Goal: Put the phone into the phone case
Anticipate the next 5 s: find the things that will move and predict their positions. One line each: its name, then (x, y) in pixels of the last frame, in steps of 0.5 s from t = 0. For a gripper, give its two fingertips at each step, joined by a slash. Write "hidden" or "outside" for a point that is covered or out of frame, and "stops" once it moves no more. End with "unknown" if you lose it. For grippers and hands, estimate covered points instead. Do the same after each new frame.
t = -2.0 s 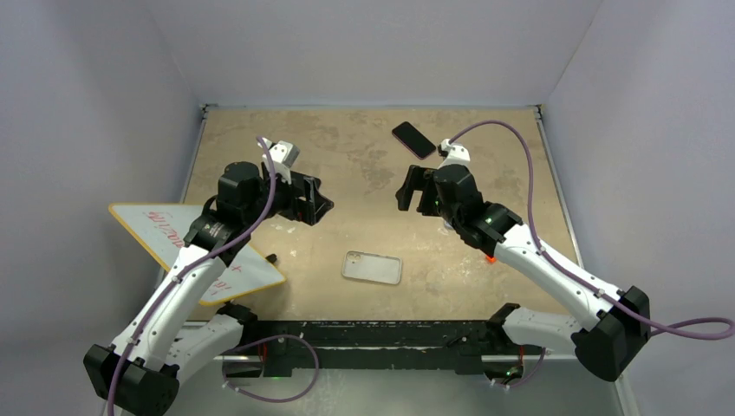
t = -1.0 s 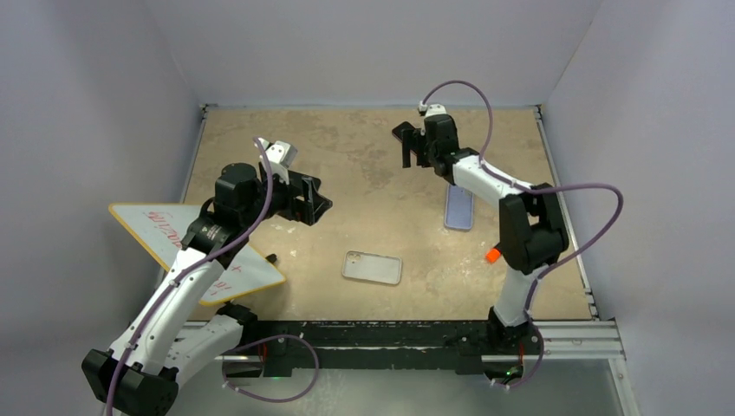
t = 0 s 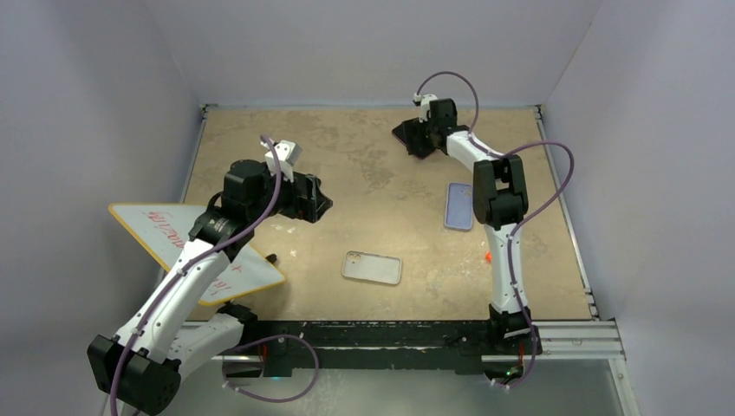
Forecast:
black phone: (413, 139) (415, 139) (425, 161) (422, 187) (415, 197) (415, 198) (415, 198) (414, 200) (408, 209) (384, 229) (368, 250)
robot's left gripper: (302, 191)/(331, 202) (303, 192)/(332, 202) (310, 221)/(334, 225) (329, 246)/(350, 248) (334, 254)/(352, 257) (342, 238)/(360, 242) (341, 233)/(364, 241) (328, 216)/(361, 230) (312, 210)/(343, 216) (301, 201)/(336, 206) (277, 195)/(315, 198)
robot's right gripper: (408, 148)/(433, 141) (409, 147)/(429, 140) (417, 167)/(438, 162) (412, 192)/(435, 190) (405, 202)/(429, 201) (405, 203)/(433, 200) (400, 201)/(428, 195) (404, 200)/(424, 194) (397, 210)/(417, 201) (377, 239)/(388, 220) (362, 264)/(366, 241)

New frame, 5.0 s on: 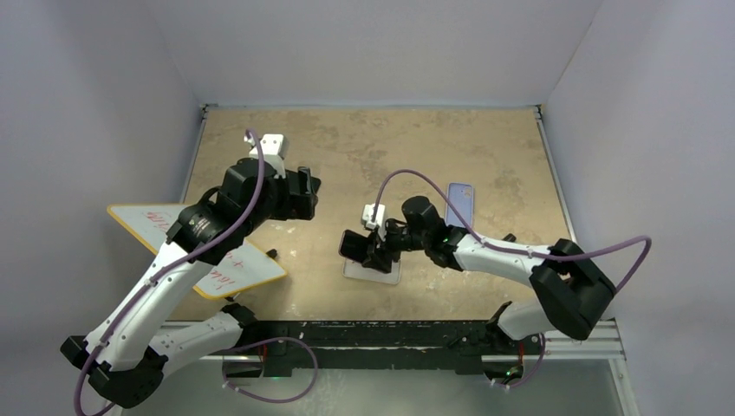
black phone: (369, 249) (365, 260) (370, 261) (375, 263) stops
robot's left gripper: (277, 195)/(316, 198) (277, 197)/(315, 200) (277, 199)/(314, 202) (292, 203)/(325, 207) (307, 212)/(335, 216) (308, 214)/(336, 220) (314, 217)/(338, 223) (340, 239)/(359, 244) (346, 247)/(362, 250) (351, 256)/(366, 258) (352, 261)/(362, 263)
robot's right gripper: (362, 263)/(367, 239) (360, 273)/(363, 250) (365, 273)/(369, 250) (370, 275)/(375, 252) (373, 276)/(379, 252) (373, 277)/(380, 252) (367, 261)/(381, 240) (389, 251)/(406, 250) (400, 257)/(413, 259) (401, 262)/(413, 265) (397, 263)/(409, 265)

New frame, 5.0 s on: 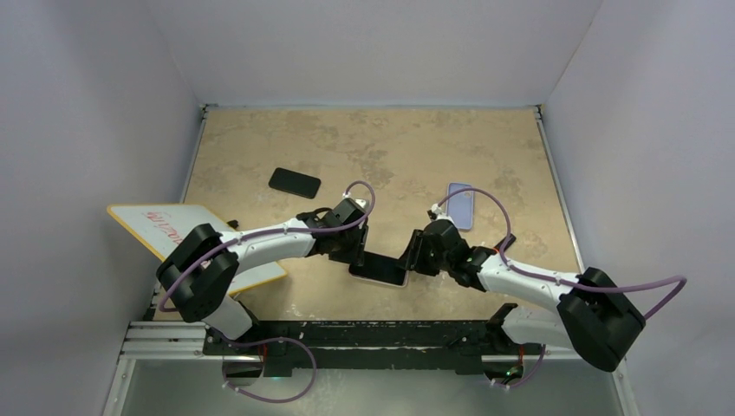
black phone: (378, 268) (379, 269) (380, 270) (381, 271) (381, 271) (381, 271) (381, 268) (381, 259) stops
clear whitish phone case: (378, 270) (379, 270) (380, 271) (381, 272) (381, 272) (381, 272) (381, 270) (381, 260) stops
robot's left gripper: (352, 261)/(362, 263) (352, 262)/(364, 264) (354, 267)/(362, 269) (355, 260)/(369, 263) (362, 281)/(366, 283) (359, 282)/(361, 283) (357, 279)/(358, 279) (355, 267)/(357, 267) (347, 253)/(354, 253) (350, 257)/(351, 257) (354, 262)/(355, 262)
robot's right gripper: (397, 262)/(409, 265) (398, 266)/(412, 270) (398, 267)/(408, 271) (393, 257)/(412, 259) (385, 253)/(403, 250) (382, 257)/(399, 254) (388, 263)/(402, 260) (394, 268)/(408, 267) (382, 243)/(401, 239) (378, 248)/(394, 244) (380, 250)/(394, 246)

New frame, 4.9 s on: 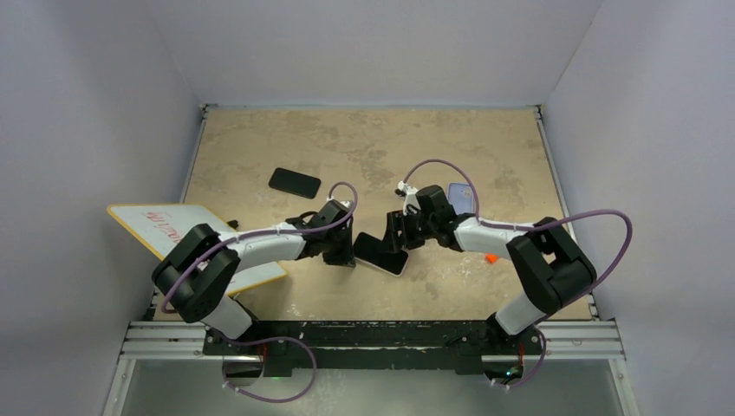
black phone: (380, 253) (382, 261) (381, 261) (379, 262) (372, 262) (372, 262) (372, 262) (380, 255) (387, 238) stops
clear whitish phone case: (380, 254) (382, 262) (381, 262) (379, 263) (373, 263) (373, 263) (373, 263) (380, 256) (387, 238) stops
robot's left gripper: (352, 263)/(353, 263) (358, 257)/(359, 257) (354, 252)/(357, 252) (357, 261)/(358, 261) (356, 261)/(357, 261) (356, 261)/(357, 261) (356, 261)/(357, 261) (353, 250)/(366, 250) (364, 221)/(384, 227) (382, 232)/(390, 238) (387, 240)/(388, 242)
robot's right gripper: (379, 249)/(394, 245) (385, 264)/(397, 262) (384, 256)/(400, 258) (373, 254)/(388, 257) (365, 248)/(377, 254) (365, 251)/(375, 256) (376, 256)/(376, 256) (384, 247)/(384, 247) (401, 220)/(402, 219) (398, 227)/(398, 226) (401, 230)/(400, 225)

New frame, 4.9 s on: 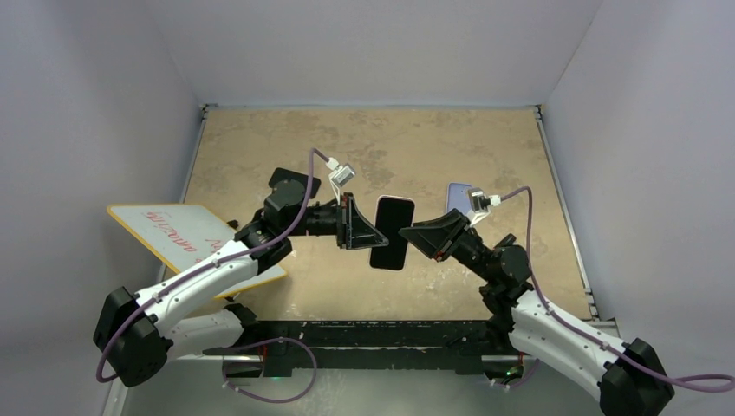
black phone: (392, 233) (390, 242) (389, 247) (390, 264) (388, 271) (387, 269) (388, 251) (387, 241) (388, 240) (389, 236) (386, 226)
clear whitish phone case: (392, 233) (390, 242) (389, 247) (390, 264) (388, 271) (387, 269) (388, 251) (387, 241) (388, 240) (389, 236) (386, 226)
robot's left gripper: (387, 238)/(388, 240) (386, 249)/(387, 251) (383, 249)/(385, 255) (376, 236)/(380, 247) (378, 239)/(381, 248) (374, 238)/(375, 240) (360, 219)/(376, 236) (369, 225)/(382, 238) (383, 236)/(385, 238) (385, 236)/(386, 237) (381, 225)/(383, 226)
robot's right gripper: (400, 229)/(400, 226) (396, 224)/(396, 217) (395, 220)/(395, 219) (388, 240)/(388, 239) (384, 247)/(384, 246) (382, 243)/(382, 242) (387, 225)/(388, 225) (394, 212)/(394, 211) (391, 211)/(392, 210) (396, 223)/(397, 219) (391, 231)/(393, 228)

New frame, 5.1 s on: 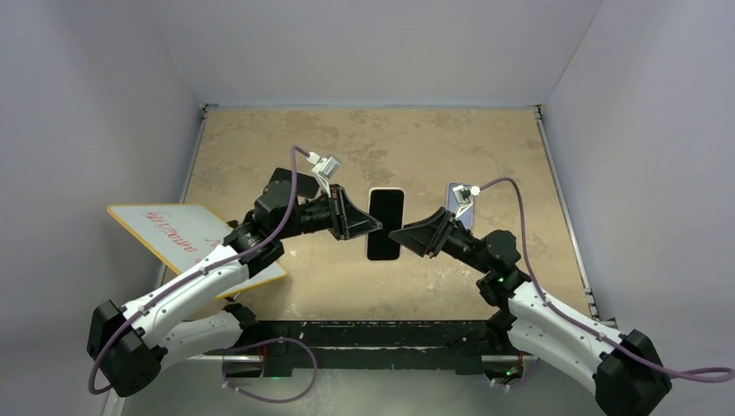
black phone: (385, 224) (382, 222) (387, 218) (382, 188) (373, 186) (380, 194) stops
clear whitish phone case: (385, 224) (382, 222) (387, 218) (383, 188) (375, 186) (380, 195) stops
lavender phone case: (459, 206) (459, 206) (459, 206) hidden (459, 206) (459, 206) (459, 206) (459, 207) (458, 211) (451, 217) (428, 232)
robot's left gripper: (379, 222)/(381, 223) (375, 219)/(378, 220) (351, 207)/(372, 217) (332, 203)/(358, 221) (329, 211)/(355, 231) (330, 210)/(355, 231) (328, 209)/(353, 230) (326, 208)/(352, 230) (325, 208)/(351, 230) (315, 204)/(345, 225) (296, 197)/(331, 214)
robot's right gripper: (390, 233)/(391, 230) (389, 240)/(389, 239) (393, 236)/(393, 236) (391, 198)/(391, 198) (381, 197)/(382, 197) (389, 198)/(399, 202) (425, 190)/(437, 194) (440, 202)/(452, 204) (442, 209)/(451, 210) (441, 220)/(441, 220) (396, 258)/(396, 258)

